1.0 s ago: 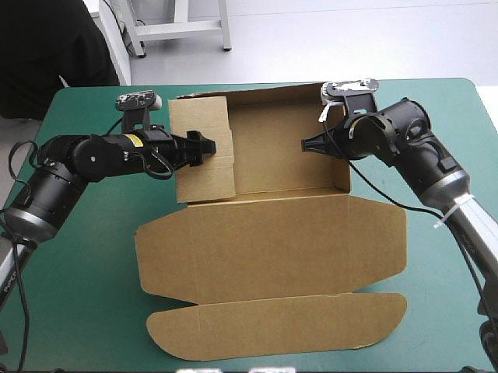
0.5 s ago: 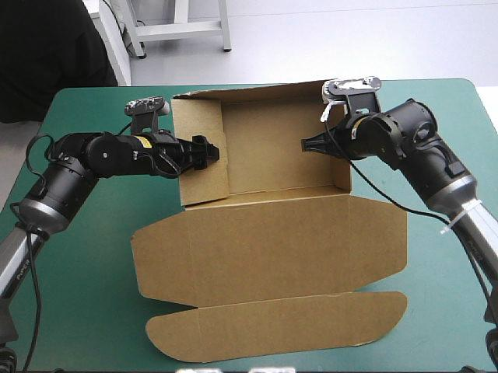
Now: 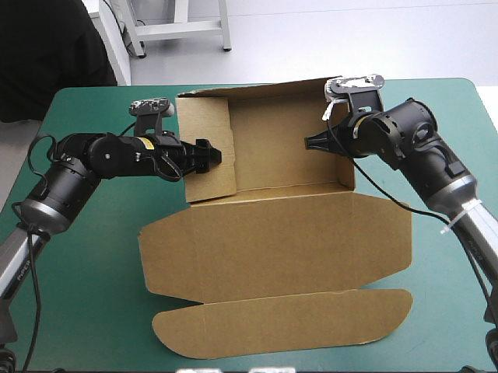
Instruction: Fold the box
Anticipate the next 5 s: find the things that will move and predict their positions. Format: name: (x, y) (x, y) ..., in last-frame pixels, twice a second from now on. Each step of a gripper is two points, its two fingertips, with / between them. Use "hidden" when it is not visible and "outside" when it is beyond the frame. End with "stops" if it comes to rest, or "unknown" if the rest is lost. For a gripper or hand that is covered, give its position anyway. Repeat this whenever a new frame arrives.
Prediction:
brown cardboard box: (273, 225) (274, 225) (274, 224) (274, 232) (273, 256) (267, 260) stops
left gripper: (202, 141)/(208, 145) (214, 148)/(219, 151) (199, 145)/(204, 147) (195, 152)/(201, 153) (204, 181)/(210, 182) (199, 191)/(205, 192) (192, 200)/(201, 200) (182, 197)/(202, 197) (173, 166)/(199, 167) (153, 149)/(179, 151) (92, 185)/(123, 190)
right gripper: (337, 140)/(343, 139) (337, 140)/(344, 139) (339, 143)/(345, 142) (339, 153)/(346, 153) (333, 180)/(340, 180) (328, 187)/(334, 187) (322, 195)/(334, 195) (315, 196)/(344, 196) (312, 175)/(348, 174) (321, 155)/(357, 154) (322, 165)/(357, 163)

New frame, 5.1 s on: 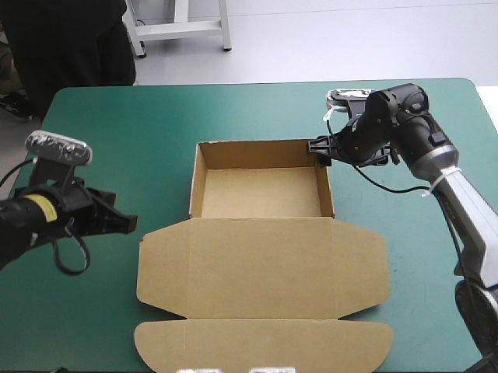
brown cardboard box: (263, 262) (263, 262) (263, 262) (280, 252) (334, 232) (410, 213) (424, 209) stops
left gripper: (82, 190)/(114, 197) (69, 264)/(99, 266) (77, 293)/(108, 289) (77, 293)/(107, 288) (78, 294)/(108, 288) (78, 293)/(109, 288) (77, 293)/(108, 287) (75, 291)/(105, 285) (71, 288)/(101, 283) (66, 287)/(98, 280) (56, 286)/(92, 274)
right gripper: (322, 166)/(357, 165) (310, 183)/(346, 182) (308, 193)/(343, 192) (330, 180)/(346, 179) (392, 165)/(396, 165) (484, 172)/(485, 174) (493, 168)/(496, 174) (474, 169)/(489, 173) (428, 188)/(459, 181) (413, 211)/(449, 208) (428, 241)/(466, 246)

